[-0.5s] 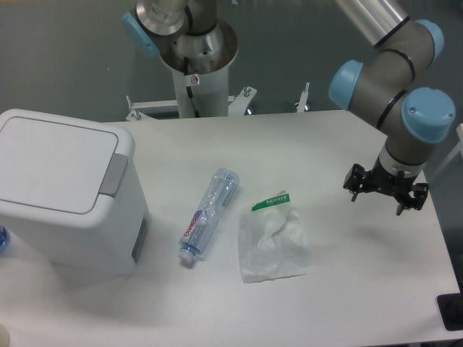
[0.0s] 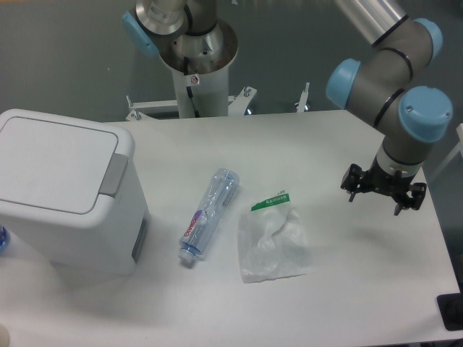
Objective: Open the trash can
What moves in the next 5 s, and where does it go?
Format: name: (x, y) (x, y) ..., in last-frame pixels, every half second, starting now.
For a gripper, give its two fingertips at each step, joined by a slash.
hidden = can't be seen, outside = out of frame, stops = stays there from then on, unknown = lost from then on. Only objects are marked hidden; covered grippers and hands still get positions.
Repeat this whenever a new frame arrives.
white trash can lid: (54, 164) (54, 164) (54, 164) (54, 164) (54, 164) (54, 164) (54, 164) (54, 164) (5, 125) (6, 133) (6, 133)
gripper: (401, 210)/(358, 198) (373, 221)/(329, 214) (342, 228)/(296, 225) (290, 235)/(243, 229) (235, 222)/(183, 213) (185, 194)/(131, 180) (177, 184)/(126, 171) (173, 193)/(123, 179) (174, 196)/(123, 183) (217, 194)/(165, 183) (300, 196)/(250, 191)

